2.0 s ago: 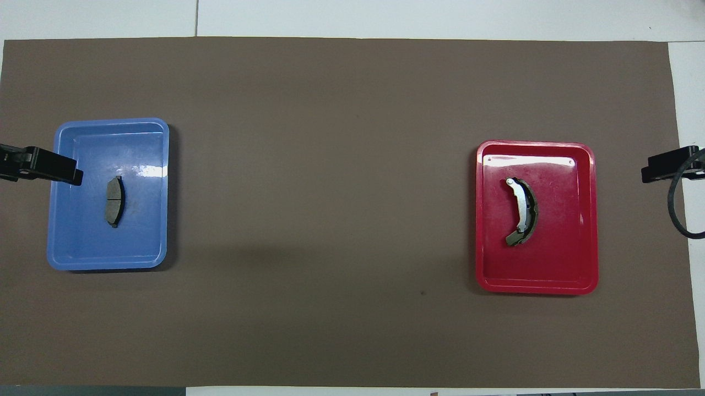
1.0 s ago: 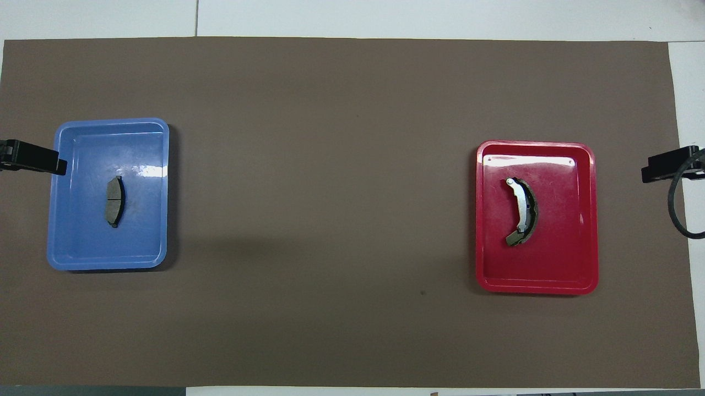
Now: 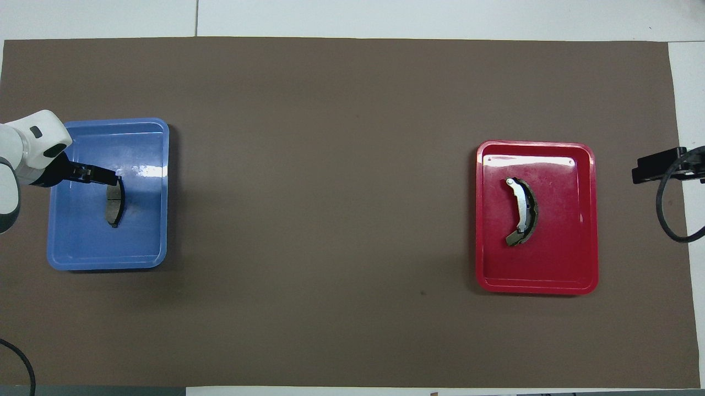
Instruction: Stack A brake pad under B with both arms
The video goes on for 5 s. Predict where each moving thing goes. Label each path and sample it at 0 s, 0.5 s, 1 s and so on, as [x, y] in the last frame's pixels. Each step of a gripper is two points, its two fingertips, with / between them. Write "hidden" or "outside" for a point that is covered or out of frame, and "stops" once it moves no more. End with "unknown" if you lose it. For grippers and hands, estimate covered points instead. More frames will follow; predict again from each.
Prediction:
small grey brake pad: [115, 201] [115, 201] [115, 201] [114, 201] [114, 200] [121, 192] [200, 195] [288, 204] [317, 205] stops
curved brake shoe with white rib: [523, 211] [523, 211] [523, 211] [523, 211] [523, 211] [523, 211] [523, 211] [523, 211] [525, 210] [516, 200] [461, 191]
robot's left gripper: [109, 178]/[68, 173] [118, 193]/[80, 189] [124, 198]/[87, 193] [125, 199]/[89, 195] [122, 199]/[100, 197] [111, 193]/[95, 191] [207, 185]/[191, 186] [301, 204]/[285, 206] [325, 198]/[309, 200] [321, 177]/[283, 183] [216, 148]/[173, 154]
robot's right gripper: [704, 174]/[640, 175] [704, 177]/[639, 178] [698, 178]/[634, 179] [667, 181]/[607, 183] [609, 190]/[560, 191] [573, 200]/[530, 201] [559, 206]/[519, 207] [545, 209]/[513, 210] [536, 209]/[518, 210] [537, 197]/[519, 198] [475, 185]/[455, 187]

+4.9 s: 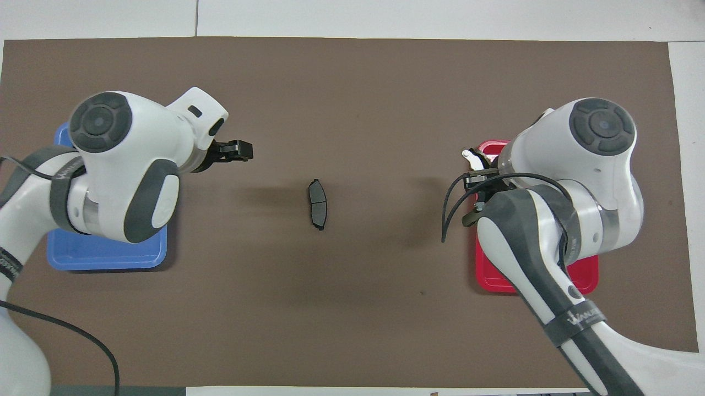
curved brake shoe with white rib: [481, 187] [395, 202] hidden hidden hidden hidden hidden [319, 201] stops
robot's left gripper: [243, 152]/[200, 158] [129, 154]/[80, 160] [43, 160]/outside [60, 174]/[1, 181] [79, 180]/[21, 184] [78, 178]/[20, 183] [72, 171]/[12, 175] stops
robot's right gripper: [497, 185]/[477, 187] [410, 198]/[390, 201] [352, 186]/[334, 188] [336, 184]/[318, 187] [336, 192]/[319, 195] [336, 195]/[318, 198] [345, 194]/[307, 201] [438, 151]/[390, 151] [586, 165]/[526, 163] [667, 174]/[606, 168] [674, 176]/[613, 170]

